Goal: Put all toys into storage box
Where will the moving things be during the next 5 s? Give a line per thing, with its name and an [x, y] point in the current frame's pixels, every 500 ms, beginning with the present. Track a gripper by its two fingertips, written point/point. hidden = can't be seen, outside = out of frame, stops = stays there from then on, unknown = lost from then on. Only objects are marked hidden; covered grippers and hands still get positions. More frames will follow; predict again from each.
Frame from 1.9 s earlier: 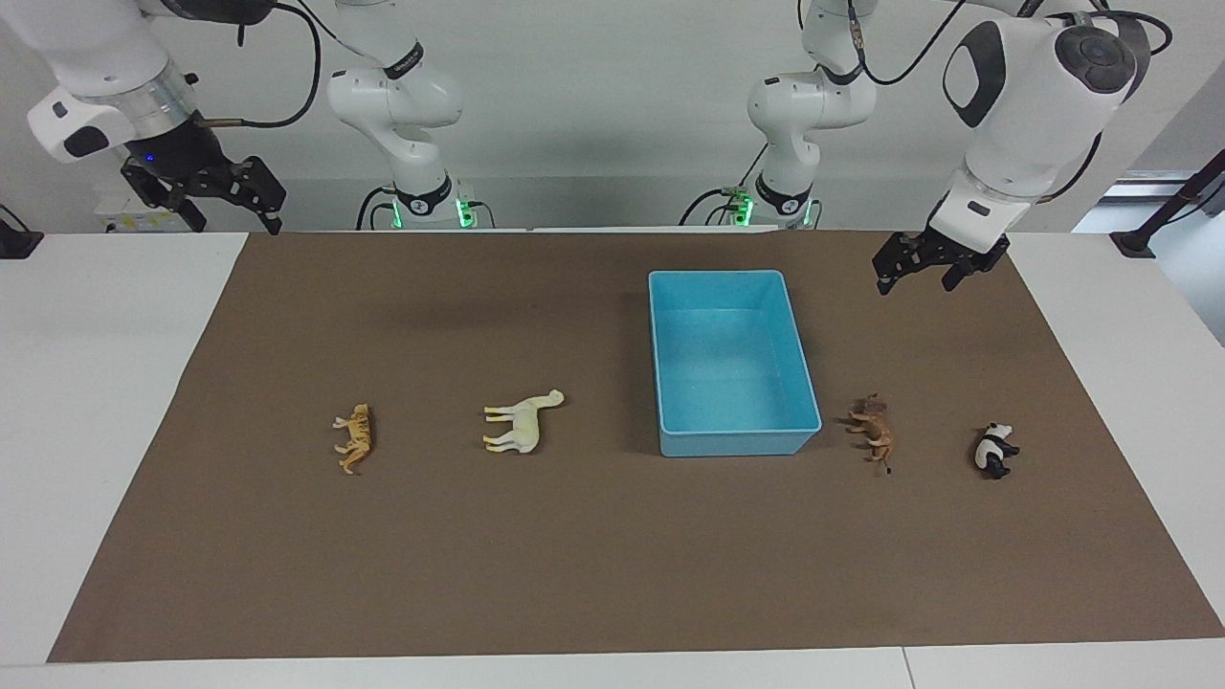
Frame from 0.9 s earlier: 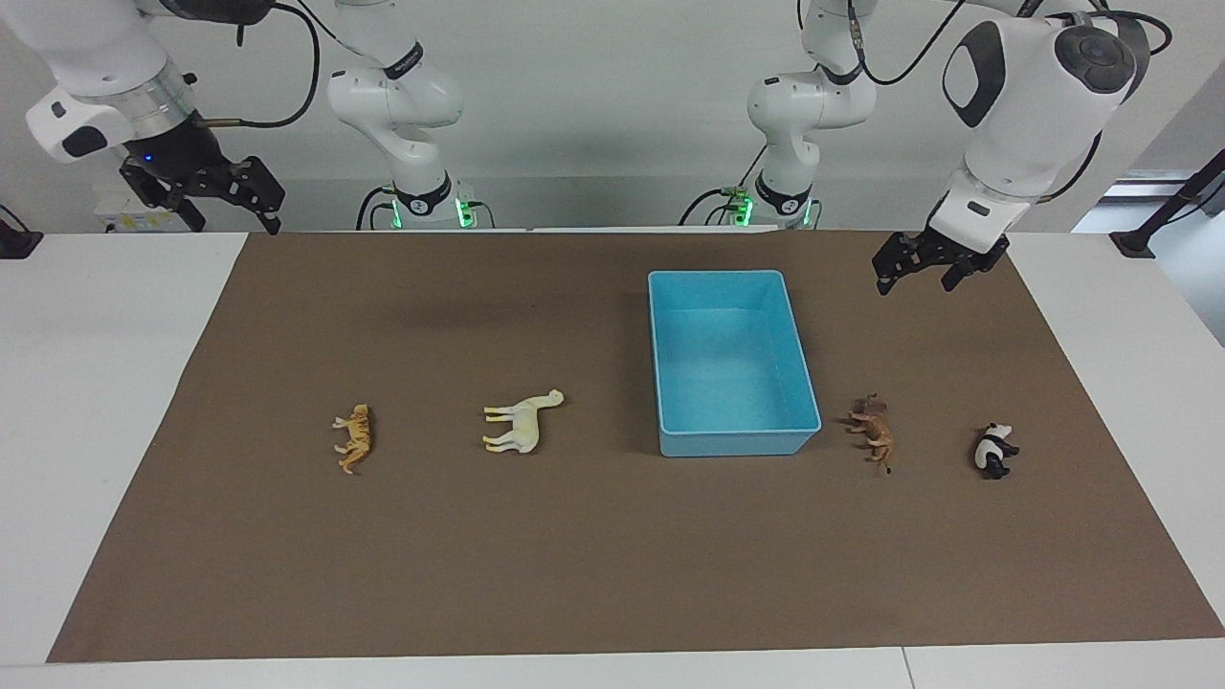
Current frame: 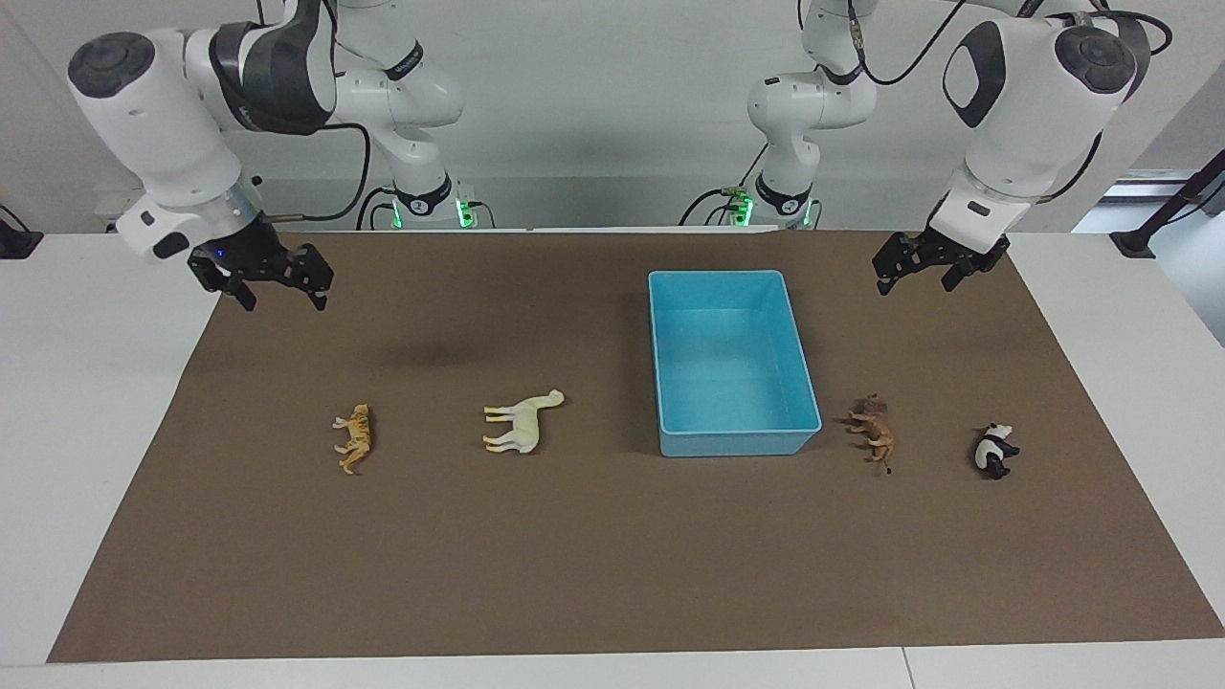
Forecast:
orange toy tiger: [354, 438] [354, 438] [354, 438] [354, 438] [354, 438] [354, 438] [350, 440] [324, 418] [294, 359] [282, 319] [284, 306]
robot's left gripper: [887, 289]/[947, 284] [887, 289]/[947, 284] [887, 289]/[947, 284] [887, 289]/[947, 284] [887, 289]/[947, 284] [884, 283]/[944, 278] [901, 306]/[959, 298] [886, 392]/[936, 382] [871, 424]/[916, 412] [863, 437]/[908, 426] [876, 435]/[893, 431]
robot's right gripper: [254, 306]/[319, 306] [283, 385]/[344, 384] [300, 427]/[359, 420] [334, 445]/[390, 433] [332, 441]/[387, 429] [350, 439]/[372, 435] [352, 441]/[368, 439] [328, 421]/[345, 418] [297, 359]/[317, 356] [287, 320]/[307, 317] [285, 310]/[305, 307]

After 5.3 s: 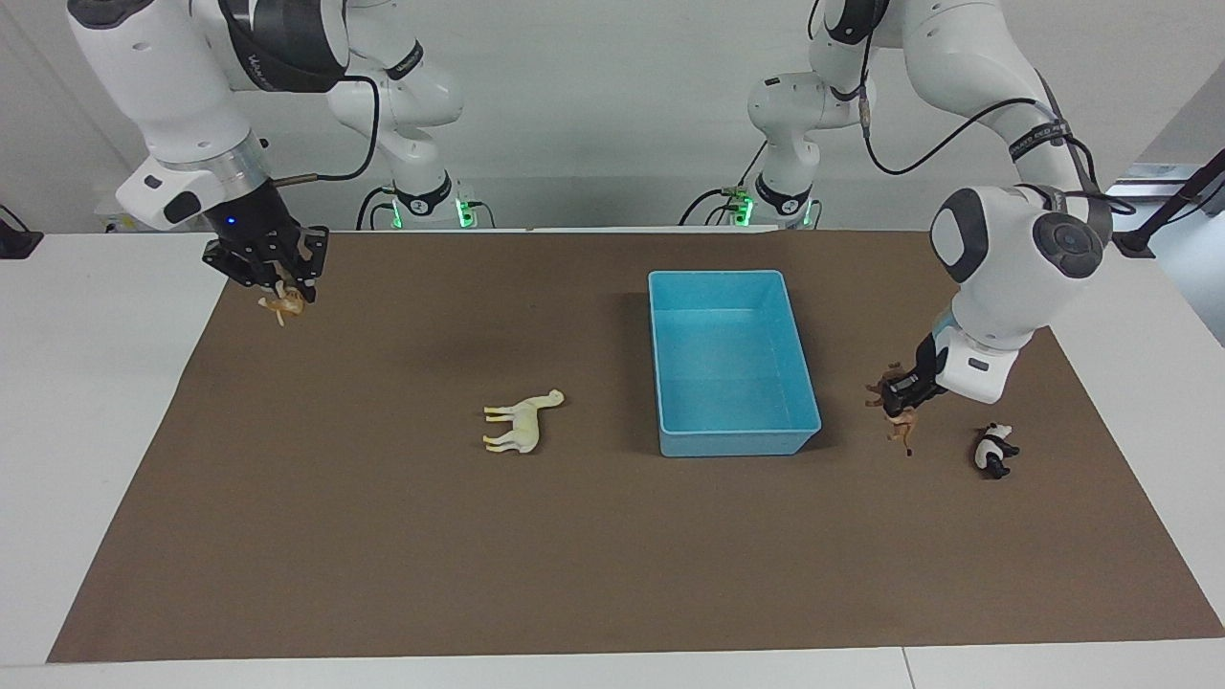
orange toy tiger: [285, 299] [295, 299] [348, 289] [530, 261] [690, 266] [737, 314] [760, 366] [760, 366] [760, 366] [749, 347] [749, 346]
brown toy lion: [896, 404] [736, 388] [710, 385] stops
black and white toy panda: [995, 450] [995, 450] [995, 450] [995, 450] [995, 450] [995, 450] [988, 449] [952, 432] [819, 382] [742, 400] [741, 400]
robot's left gripper: [893, 411]/[909, 405] [743, 384]/[766, 374] [796, 394]/[844, 374] [982, 414]/[1038, 409] [981, 447]/[1041, 448] [967, 448]/[1025, 451] [975, 452]/[1007, 452] [949, 443]/[978, 434] [806, 393]/[830, 379] [752, 375]/[796, 351] [878, 334]/[931, 318]
robot's right gripper: [290, 301]/[310, 299] [299, 301]/[319, 298] [319, 299]/[340, 296] [531, 250]/[550, 249] [701, 296]/[718, 295] [729, 316]/[753, 314] [666, 304]/[730, 305] [513, 368]/[579, 374] [489, 406]/[545, 409] [494, 427]/[547, 429] [495, 440]/[546, 443]

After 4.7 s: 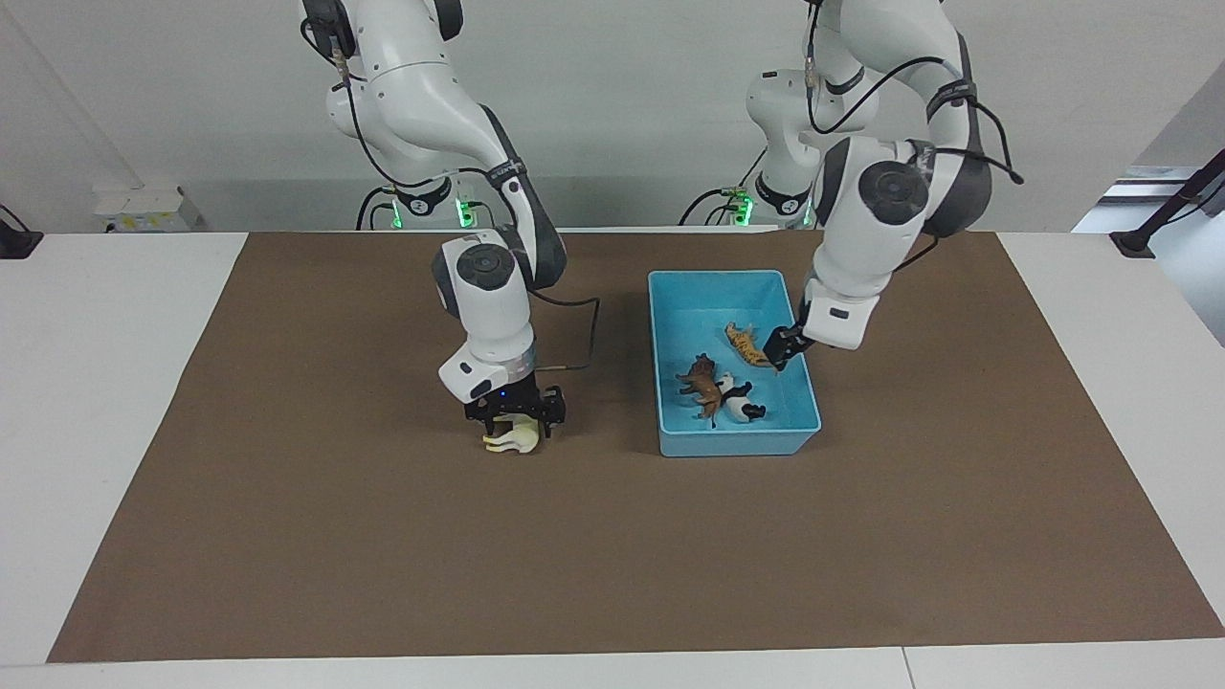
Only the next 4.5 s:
cream toy llama: [523, 423] [523, 423] [532, 416] [625, 332] [725, 294] [735, 345] [739, 366] stops
robot's left gripper: [779, 367]/[826, 345] [917, 315]/[974, 304] [910, 305]/[969, 297] [907, 295]/[966, 287] [913, 293]/[973, 287] [921, 288]/[981, 282] stops
robot's right gripper: [494, 433]/[547, 435] [502, 443]/[543, 446] [517, 437]/[545, 439] [550, 340]/[584, 342] [718, 305]/[752, 301] [719, 316]/[776, 314] [598, 327]/[666, 330] [359, 378]/[436, 372] [230, 322]/[306, 321] [215, 258]/[288, 258]

